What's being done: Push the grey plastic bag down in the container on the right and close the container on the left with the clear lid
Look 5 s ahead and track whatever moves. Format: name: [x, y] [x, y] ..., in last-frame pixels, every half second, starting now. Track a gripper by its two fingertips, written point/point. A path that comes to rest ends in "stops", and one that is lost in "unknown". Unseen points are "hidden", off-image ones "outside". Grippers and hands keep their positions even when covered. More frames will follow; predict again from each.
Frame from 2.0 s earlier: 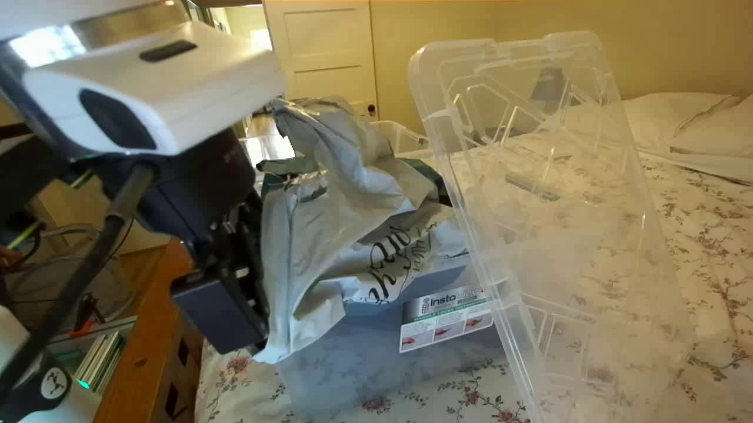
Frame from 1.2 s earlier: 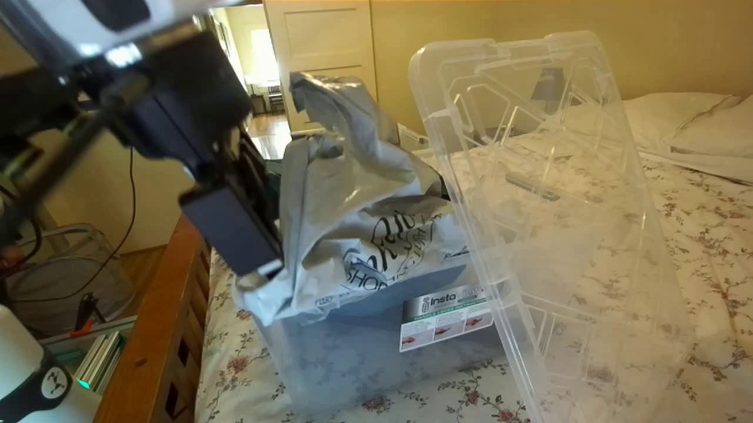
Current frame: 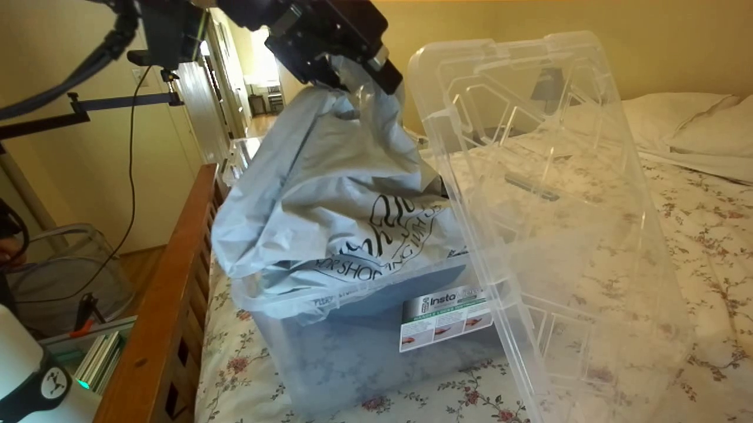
grey plastic bag: [334, 204] [334, 214] [332, 214] [329, 212] [330, 218] [334, 229] [339, 240] [347, 251] stops
gripper: [394, 87]/[351, 101] [423, 147]/[383, 162] [343, 170]/[328, 174] [306, 144]/[305, 144] [300, 155]/[300, 155] [300, 169]/[300, 169] [349, 167]/[348, 167] [371, 196]/[371, 196] [365, 197]/[357, 196] [352, 139]/[330, 140] [348, 91]/[329, 113]

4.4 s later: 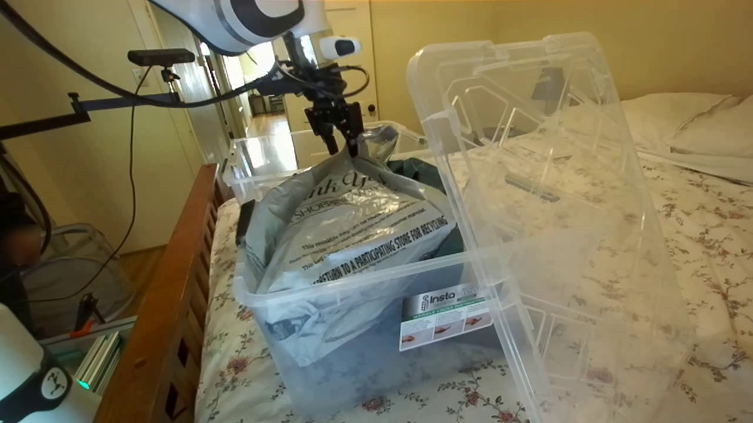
gripper: [355, 156]/[336, 155] [345, 91]/[323, 109] [364, 147]/[345, 168] [375, 148]/[357, 162] [358, 58]/[348, 88] [359, 57]/[348, 84] outside/[428, 44] outside/[483, 1] outside/[493, 25] [575, 2]/[519, 68] [551, 52]/[507, 94]

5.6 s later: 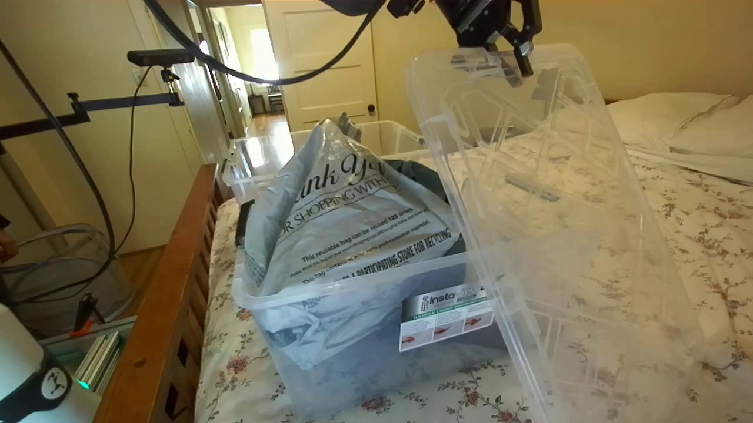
clear plastic lid: [549, 235] [536, 184] [522, 132] [507, 83] [471, 62] [442, 20] [388, 34] [334, 47] [322, 54] [328, 51] [349, 44]
gripper: [531, 74]/[519, 84] [531, 12]/[524, 20] outside outside outside outside outside outside outside outside outside

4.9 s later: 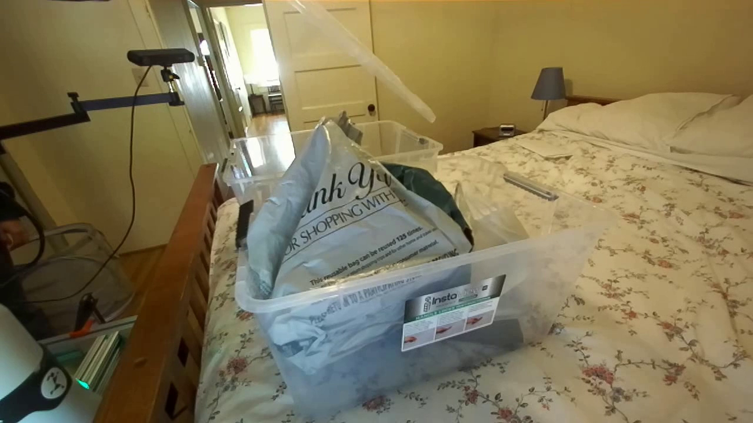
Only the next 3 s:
clear plastic lid: [346, 41] [371, 61] [380, 77] [353, 90] [352, 122] [351, 135] [348, 140]
gripper: outside outside [296, 9]/[296, 15] [270, 39]/[269, 44] [275, 106]/[274, 111] [268, 124]/[264, 132] [251, 134]/[233, 155]

